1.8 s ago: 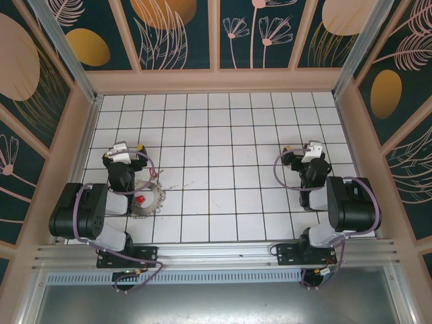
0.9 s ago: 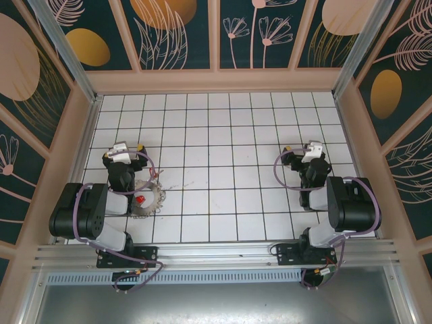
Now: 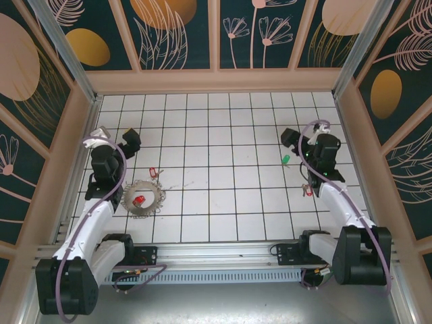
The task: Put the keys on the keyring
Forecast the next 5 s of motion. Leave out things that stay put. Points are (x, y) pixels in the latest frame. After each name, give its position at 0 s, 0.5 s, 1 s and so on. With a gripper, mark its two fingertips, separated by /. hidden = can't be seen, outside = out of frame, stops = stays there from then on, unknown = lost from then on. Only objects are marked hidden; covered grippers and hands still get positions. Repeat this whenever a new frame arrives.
metal ring disc with keyrings and red-tagged keys: (142, 198) (142, 198) (142, 198) (143, 198) (150, 196) (166, 192) (185, 186) (188, 184) stops
robot's left gripper: (108, 142)/(129, 130) (145, 165)/(161, 155) (149, 183)/(165, 173) (152, 191)/(167, 182) (161, 192)/(173, 184) (178, 189)/(188, 181) (210, 174)/(220, 168) (183, 158)/(199, 151) (165, 174)/(180, 167) (168, 179)/(181, 174) (169, 181)/(180, 176)
robot's right gripper: (287, 131)/(303, 140) (268, 139)/(282, 148) (253, 144)/(267, 150) (243, 148)/(258, 154) (232, 152)/(248, 157) (226, 156)/(240, 160) (239, 163)/(251, 170) (231, 167)/(242, 173) (206, 179)/(216, 182) (203, 180)/(211, 183) (201, 179)/(208, 182)

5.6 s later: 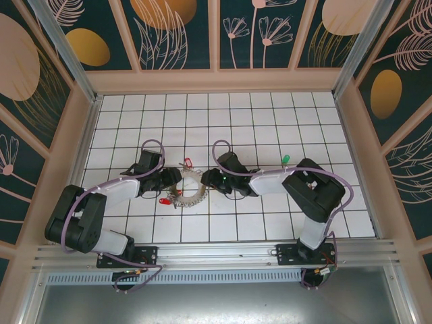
metal ring disc with keyrings and red-tagged keys: (188, 187) (188, 188) (189, 187) (192, 186) (194, 183) (200, 168) (207, 154) (207, 153) (208, 151) (205, 138) (202, 128)
robot's left gripper: (169, 181)/(179, 177) (171, 181)/(180, 177) (172, 181)/(179, 177) (175, 180)/(180, 178) (175, 181)/(181, 178) (167, 166)/(183, 158) (184, 146)/(192, 141) (191, 148)/(195, 144) (193, 145)/(194, 144) (188, 131)/(188, 131) (183, 123)/(183, 123)
robot's right gripper: (203, 180)/(211, 184) (199, 181)/(206, 184) (201, 180)/(206, 182) (204, 180)/(207, 181) (206, 177)/(207, 177) (216, 164)/(216, 165) (226, 146)/(226, 147) (226, 145)/(226, 145) (227, 143)/(228, 145) (240, 132)/(247, 135) (254, 136)/(261, 136)

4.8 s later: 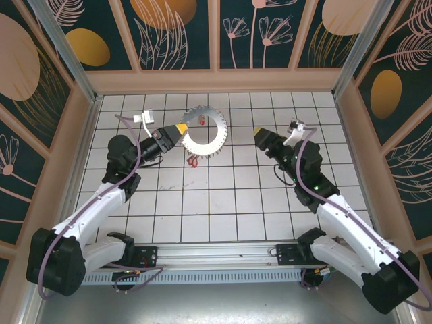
metal ring disc with keyrings and red-tagged keys: (203, 131) (200, 125) (198, 121) stops
robot's left gripper: (184, 126)/(185, 125) (181, 121)/(182, 121) (178, 118)/(178, 118) stops
robot's right gripper: (258, 128)/(267, 132) (229, 151)/(235, 147) (209, 161)/(215, 156) (210, 155)/(213, 152) (203, 153)/(205, 151) (200, 152)/(204, 149) (202, 151)/(206, 148) (203, 150)/(206, 147) (204, 150)/(208, 147) (202, 151)/(205, 148) (198, 152)/(201, 149)

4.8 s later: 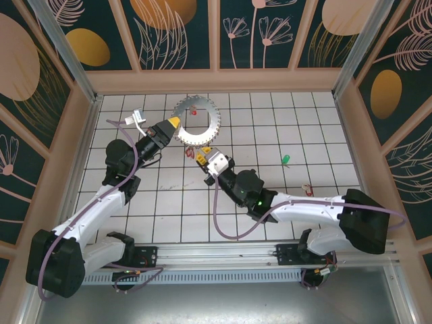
robot's right gripper: (199, 152)/(202, 149) (197, 151)/(200, 149) (199, 156)/(202, 153) (195, 152)/(200, 148) (197, 150)/(202, 146) (198, 147)/(202, 144) (199, 146)/(202, 144) (199, 144)/(202, 142) (199, 143)/(202, 141) stops

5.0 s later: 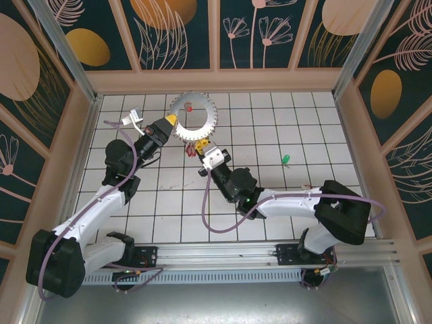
metal ring disc with keyrings and red-tagged keys: (193, 117) (197, 128) (206, 149) (213, 167) (215, 170) (217, 174) stops
robot's left gripper: (174, 117)/(174, 117) (176, 126)/(177, 125) (190, 145)/(191, 141) (190, 161)/(193, 155) (189, 145)/(194, 145) (202, 148)/(205, 155) (208, 158)/(209, 166) (212, 158)/(213, 166) (215, 164)/(215, 165) stops
robot's right gripper: (200, 140)/(200, 140) (203, 145)/(204, 144) (214, 148)/(214, 148) (225, 154)/(225, 153) (224, 156)/(224, 156) (217, 157)/(217, 156) (219, 162)/(219, 161) (217, 163)/(217, 163) (217, 164)/(217, 164) (219, 168)/(219, 166) (219, 167)/(219, 165)

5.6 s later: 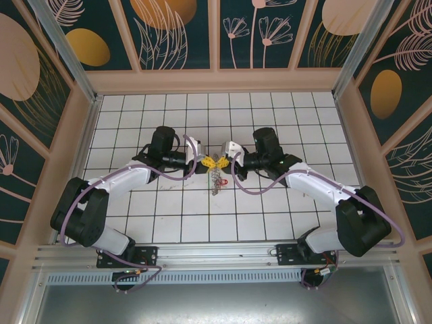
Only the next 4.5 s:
robot's left gripper: (215, 165)/(215, 166) (216, 165)/(216, 167) (216, 164)/(216, 167) (216, 163)/(216, 165) (215, 164)/(215, 164) (210, 158)/(210, 158) (211, 156)/(211, 157) (212, 160)/(213, 160) stops
robot's right gripper: (218, 165)/(218, 165) (219, 165)/(219, 165) (218, 164)/(218, 164) (218, 163)/(218, 163) (218, 164)/(219, 160) (236, 161)/(239, 154) (239, 144)/(244, 139) (219, 154)/(222, 146) (217, 160)/(218, 153) (215, 158)/(215, 157)

